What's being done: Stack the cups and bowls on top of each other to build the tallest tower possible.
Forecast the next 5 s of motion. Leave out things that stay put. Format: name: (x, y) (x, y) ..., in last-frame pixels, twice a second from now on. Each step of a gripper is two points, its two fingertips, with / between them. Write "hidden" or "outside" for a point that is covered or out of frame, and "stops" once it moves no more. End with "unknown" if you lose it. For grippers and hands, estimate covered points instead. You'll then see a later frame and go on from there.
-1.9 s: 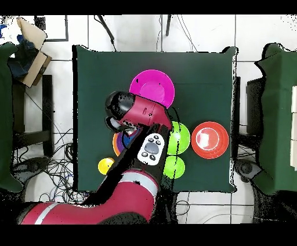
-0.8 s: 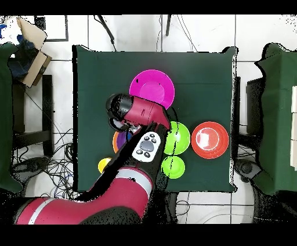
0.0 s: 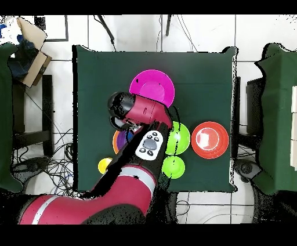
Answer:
blue cup: (136, 138) (137, 137) (137, 137) (137, 137) (136, 137) (136, 136) (136, 135) stops
gripper: (135, 128)/(135, 128) (135, 127)/(135, 127) (135, 127)/(135, 127) (133, 127)/(133, 127) (133, 127)/(133, 127) (129, 122)/(134, 129) stops

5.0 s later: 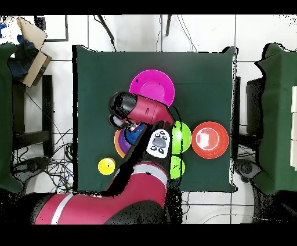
gripper: (127, 122)/(133, 129) (129, 121)/(134, 128) (130, 120)/(135, 127) (129, 123)/(135, 130) (131, 122)/(137, 130) (146, 122)/(152, 129) (166, 114)/(172, 122) (179, 102)/(185, 110) (180, 94)/(186, 102) (178, 91)/(184, 99) (176, 92)/(182, 99)

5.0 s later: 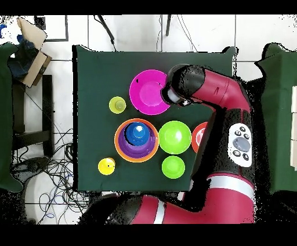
large green bowl: (175, 137) (175, 137) (175, 137) (175, 137) (175, 137) (175, 138) (175, 138) (176, 140) (177, 141) (177, 142) (179, 143)
gripper: (176, 92)/(182, 99) (177, 90)/(183, 98) (177, 91)/(183, 98) (173, 101)/(179, 108) (169, 112)/(175, 119) (167, 121)/(172, 128) (166, 123)/(171, 129) (166, 125)/(172, 131) (168, 127)/(171, 130) (171, 127)/(171, 127) (174, 127)/(174, 127)

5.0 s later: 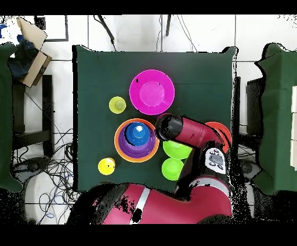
large green bowl: (180, 143) (190, 139) (198, 142) (202, 135) (193, 115) (170, 101) (150, 92) (137, 95) hidden (128, 112) (128, 117)
gripper: (174, 127)/(174, 127) (181, 123)/(181, 123) (189, 125)/(189, 125) (192, 118)/(192, 118) (184, 97)/(184, 97) (161, 80)/(161, 80) (137, 73)/(137, 73) (126, 83)/(126, 83) (124, 94)/(124, 94) (122, 95)/(122, 95) (119, 100)/(119, 100)

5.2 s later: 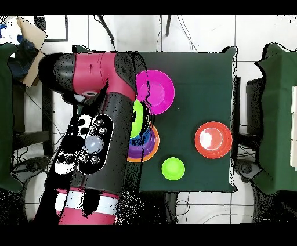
large green bowl: (129, 118) (130, 121) (134, 124) (136, 128) (135, 129) (134, 129) (137, 131) (139, 134) (139, 138) (138, 137) (137, 132)
gripper: (119, 101)/(119, 101) (120, 103)/(120, 103) (126, 106)/(126, 106) (128, 112)/(128, 112) (126, 112)/(126, 112) (126, 113)/(126, 113) (129, 115)/(129, 115) (131, 118)/(131, 118) (131, 122)/(131, 122) (131, 121)/(131, 121) (130, 116)/(130, 116)

